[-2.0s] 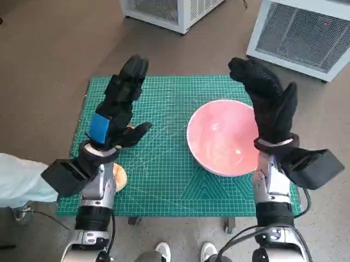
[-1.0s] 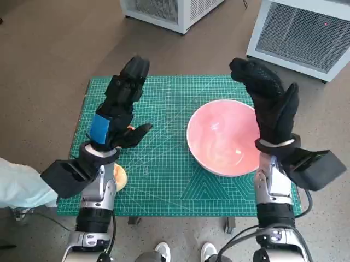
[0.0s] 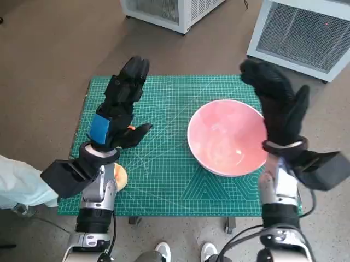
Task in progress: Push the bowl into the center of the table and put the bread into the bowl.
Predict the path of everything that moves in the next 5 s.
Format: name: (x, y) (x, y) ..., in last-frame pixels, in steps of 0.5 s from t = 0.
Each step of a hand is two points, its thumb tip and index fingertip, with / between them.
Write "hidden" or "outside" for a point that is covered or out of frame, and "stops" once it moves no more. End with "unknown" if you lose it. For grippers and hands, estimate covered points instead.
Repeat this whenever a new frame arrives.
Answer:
pink bowl: (229, 138) (229, 138) (229, 138) (229, 138) (227, 137) (217, 134) (203, 133) (195, 133) (188, 133) stops
left robot hand: (151, 126)/(137, 57) (151, 126)/(136, 57) (150, 126)/(135, 58) (148, 125)/(133, 56) (145, 125)/(129, 57) (140, 128)/(122, 60) (137, 130)/(118, 63) (137, 130)/(118, 63) (136, 131)/(118, 64) (139, 128)/(120, 60) (144, 121)/(126, 52)
right robot hand: (306, 86)/(243, 64) (326, 91)/(273, 71) (339, 97)/(296, 80) (325, 104)/(293, 93) (307, 106)/(280, 98) (290, 102)/(264, 95) (276, 95)/(250, 89) (267, 92)/(241, 88) (258, 89)/(232, 86) (273, 71)/(242, 63) (284, 66)/(237, 51)

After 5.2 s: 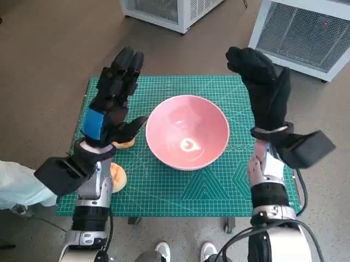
oblong ridged bread: (114, 136) (114, 136) (114, 136) (114, 136) (114, 136) (114, 136) (114, 136) (114, 136) (114, 136) (114, 134) (114, 111)
left robot hand: (147, 117)/(129, 48) (150, 117)/(139, 46) (133, 118)/(130, 50) (104, 113)/(101, 52) (110, 129)/(114, 77) (118, 141)/(128, 96) (118, 145)/(127, 105) (116, 148)/(125, 114) (114, 148)/(124, 118) (112, 144)/(125, 116) (110, 124)/(126, 94)
right robot hand: (287, 68)/(231, 50) (287, 77)/(225, 56) (284, 77)/(221, 57) (284, 77)/(223, 58) (282, 78)/(224, 59) (281, 79)/(224, 60) (282, 79)/(225, 59) (284, 79)/(227, 59) (287, 79)/(228, 58) stops

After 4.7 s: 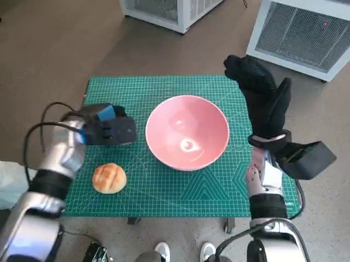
oblong ridged bread: (113, 133) (115, 96) (143, 102) (171, 108) (186, 117) (185, 134) (182, 144) stops
left robot hand: (112, 143)/(126, 115) (108, 111)/(127, 81) (134, 116)/(157, 89) (161, 121)/(187, 96) (175, 129)/(204, 104) (174, 139)/(208, 102) (157, 144)/(193, 96) (126, 153)/(160, 101) (97, 167)/(130, 115) (95, 185)/(129, 136) (102, 189)/(130, 149)
right robot hand: (288, 79)/(229, 57) (287, 79)/(228, 58) (288, 80)/(229, 59) (289, 81)/(230, 60) (292, 84)/(233, 62) (295, 86)/(235, 63) (295, 87)/(235, 64) (294, 87)/(234, 64) (292, 86)/(233, 64) stops

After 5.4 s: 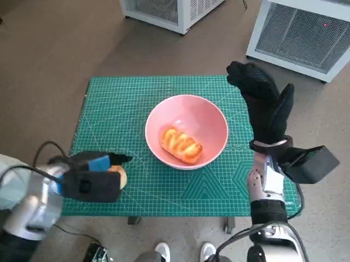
round bread bun: (110, 178) (111, 177) (112, 173) (115, 138) (138, 110) (166, 107) (184, 111) (193, 119) (200, 124) stops
left robot hand: (108, 192)/(132, 158) (109, 192)/(131, 165) (108, 188)/(131, 166) (111, 154)/(134, 128) (135, 128)/(160, 101) (161, 122)/(188, 99) (177, 125)/(206, 102) (182, 134)/(213, 100) (181, 132)/(207, 85) (172, 111)/(173, 48) (159, 102)/(141, 43)
right robot hand: (291, 85)/(231, 64) (291, 85)/(232, 64) (291, 84)/(232, 64) (293, 83)/(233, 63) (293, 84)/(233, 64) (294, 86)/(234, 66) (296, 88)/(237, 67) (299, 89)/(239, 67) (299, 89)/(240, 67) (301, 85)/(241, 64) (299, 78)/(238, 56)

